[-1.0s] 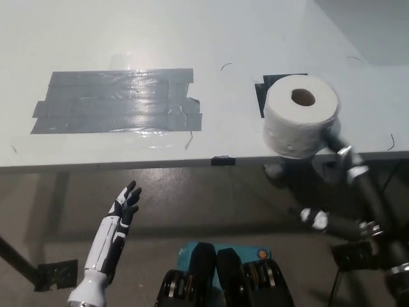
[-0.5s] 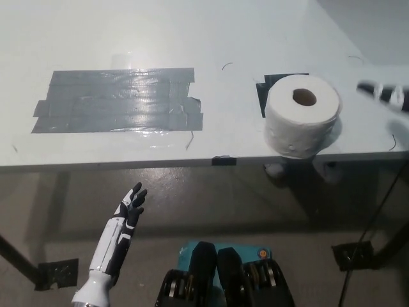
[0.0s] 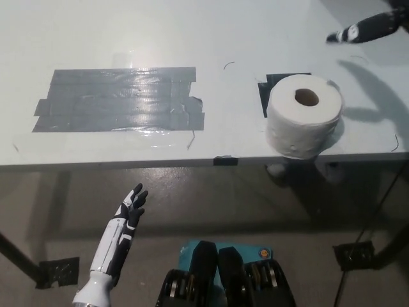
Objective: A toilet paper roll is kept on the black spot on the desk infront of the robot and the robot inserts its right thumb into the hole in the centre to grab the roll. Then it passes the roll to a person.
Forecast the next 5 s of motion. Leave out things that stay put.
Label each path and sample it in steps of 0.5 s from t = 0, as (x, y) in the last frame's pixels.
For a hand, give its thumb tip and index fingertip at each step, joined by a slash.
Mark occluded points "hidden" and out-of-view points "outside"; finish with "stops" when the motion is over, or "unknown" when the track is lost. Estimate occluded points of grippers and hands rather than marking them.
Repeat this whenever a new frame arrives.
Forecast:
white toilet paper roll: (303, 116) (303, 116) (303, 116) (303, 116) (303, 116) (303, 116) (302, 118) (305, 120) (300, 116) (306, 99) (321, 94)
left robot hand: (142, 210)/(141, 184) (144, 204)/(142, 178) (145, 201)/(143, 175) (145, 199)/(143, 174) (146, 198)/(144, 172) (146, 197)/(144, 171) (146, 193)/(144, 168) (147, 187)/(146, 162) (148, 186)/(146, 161) (148, 184)/(146, 158) (148, 179)/(148, 153)
right robot hand: (327, 40)/(355, 0) (311, 68)/(308, 17) (303, 98)/(295, 50) (311, 102)/(301, 60) (310, 102)/(300, 61) (303, 103)/(292, 63) (302, 107)/(290, 73) (305, 109)/(297, 82) (299, 104)/(290, 78) (320, 94)/(318, 72) (328, 99)/(334, 76)
human hand: outside outside outside outside outside outside outside outside outside (223, 3)/(230, 17) (197, 59)/(224, 106)

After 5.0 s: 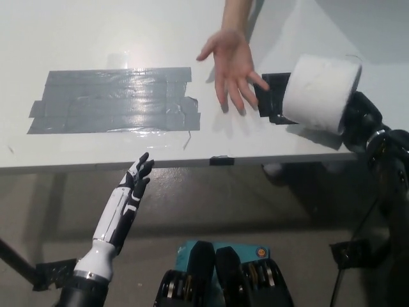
white toilet paper roll: (321, 94) (331, 51) (299, 0) (254, 8) (256, 37) (240, 50) (237, 62) (238, 50) hidden hidden hidden
left robot hand: (148, 179)/(148, 153) (152, 158)/(151, 132) (151, 151)/(150, 124) (150, 151)/(149, 125) (150, 152)/(150, 125) (151, 152)/(150, 126) (151, 152)/(150, 126) (152, 155)/(151, 128) (151, 164)/(151, 137) (152, 177)/(150, 151) (147, 173)/(147, 148)
right robot hand: (328, 99)/(334, 76) (336, 59)/(341, 38) (303, 0)/(305, 0) (266, 4)/(267, 0) (265, 22)/(271, 0) (248, 46)/(257, 19) (250, 63)/(257, 28) (261, 19)/(274, 6) outside (289, 113)/(298, 46) (288, 189)/(299, 117)
human hand: (197, 59)/(224, 106) (199, 69)/(226, 116) (201, 68)/(228, 115) (199, 59)/(227, 107) (196, 47)/(226, 99) (194, 33)/(219, 101) (198, 41)/(220, 107) (200, 29)/(220, 91) outside outside outside

